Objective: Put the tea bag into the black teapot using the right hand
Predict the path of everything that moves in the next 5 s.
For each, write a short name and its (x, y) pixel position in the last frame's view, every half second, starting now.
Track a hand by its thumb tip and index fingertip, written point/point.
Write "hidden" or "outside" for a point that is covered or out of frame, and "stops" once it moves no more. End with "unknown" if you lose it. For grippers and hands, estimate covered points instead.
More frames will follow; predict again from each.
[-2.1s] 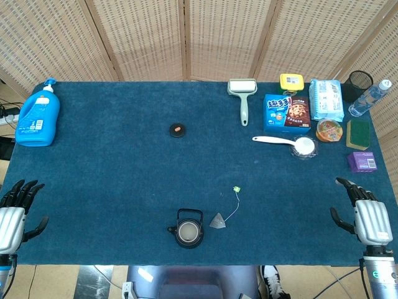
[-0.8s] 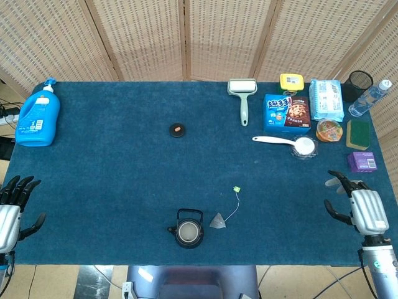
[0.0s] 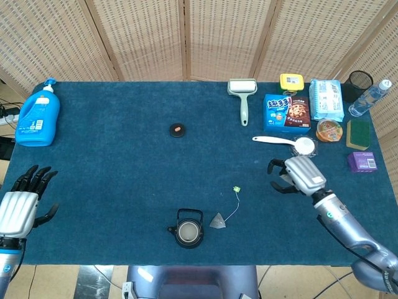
left robot hand: (57, 204)/(57, 173) (61, 199)/(61, 167) (59, 200)/(59, 167) (55, 200)/(54, 168) (50, 201)/(49, 169) (50, 202)/(48, 169) (49, 201)/(47, 169) (48, 201)/(45, 169) (47, 201)/(44, 168) (48, 201)/(45, 168) (50, 202)/(48, 170)
right robot hand: (271, 183)/(269, 173) (246, 186)/(241, 177) (241, 188)/(237, 181) (238, 190)/(235, 184) (237, 191)/(234, 186) (237, 191)/(234, 186) (237, 192)/(235, 187) (238, 192)/(236, 188) (238, 192)/(236, 189) (239, 191)/(237, 188) (241, 190)/(239, 187)

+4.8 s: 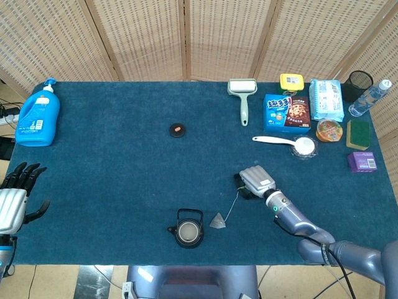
pyramid tea bag with green tag: (219, 221) (220, 220) (225, 207) (252, 192) (243, 204) (217, 225) (212, 235) (208, 240) (207, 237) (203, 236) (195, 233)
left robot hand: (49, 201)/(46, 168) (52, 204)/(50, 173) (52, 211)/(51, 178) (49, 212)/(47, 179) (47, 211)/(45, 179) (46, 211)/(43, 179) (43, 211)/(41, 179) (42, 212)/(39, 180) (40, 213)/(37, 181) (42, 214)/(41, 182) (43, 215)/(42, 182)
right robot hand: (240, 191)/(238, 188) (242, 188)/(240, 185) (251, 186)/(249, 183) (249, 188)/(248, 185) (244, 200)/(243, 197) (232, 218)/(230, 214) (219, 233)/(216, 229) (208, 241)/(205, 237) (201, 241)/(198, 237) (198, 235)/(195, 231) (195, 232)/(192, 228)

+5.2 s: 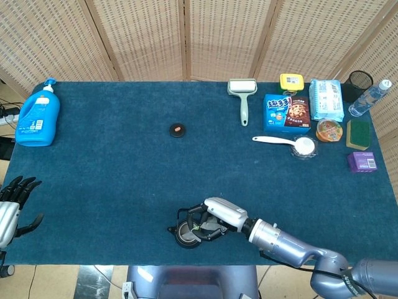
left robot hand: (42, 215)/(41, 182) (44, 215)/(43, 182) (48, 214)/(48, 182) (51, 214)/(51, 181) (50, 212)/(50, 180) (50, 211)/(50, 178) (50, 210)/(50, 177) (49, 210)/(49, 177) stops
right robot hand: (193, 232)/(191, 228) (200, 233)/(198, 230) (214, 234)/(211, 231) (227, 234)/(221, 228) (232, 236)/(215, 225) (229, 238)/(208, 230) (223, 240)/(199, 230) (218, 241)/(195, 232) (215, 243)/(192, 234) (213, 244)/(190, 235) (217, 242)/(195, 232)

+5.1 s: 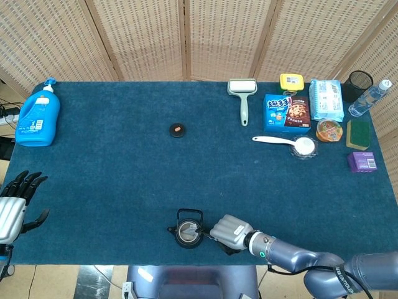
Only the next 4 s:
left robot hand: (48, 210)/(47, 178) (47, 210)/(45, 178) (46, 210)/(45, 178) (50, 209)/(50, 178) (54, 208)/(53, 175) (57, 205)/(55, 173) (59, 209)/(57, 176) (56, 219)/(52, 184) (50, 225)/(45, 191)
right robot hand: (218, 242)/(196, 231) (214, 243)/(192, 233) (211, 244)/(190, 235) (215, 241)/(192, 230) (232, 222)/(210, 208) (269, 194)/(251, 176) (301, 186)/(291, 168) (329, 193)/(326, 173) (338, 204)/(337, 184)

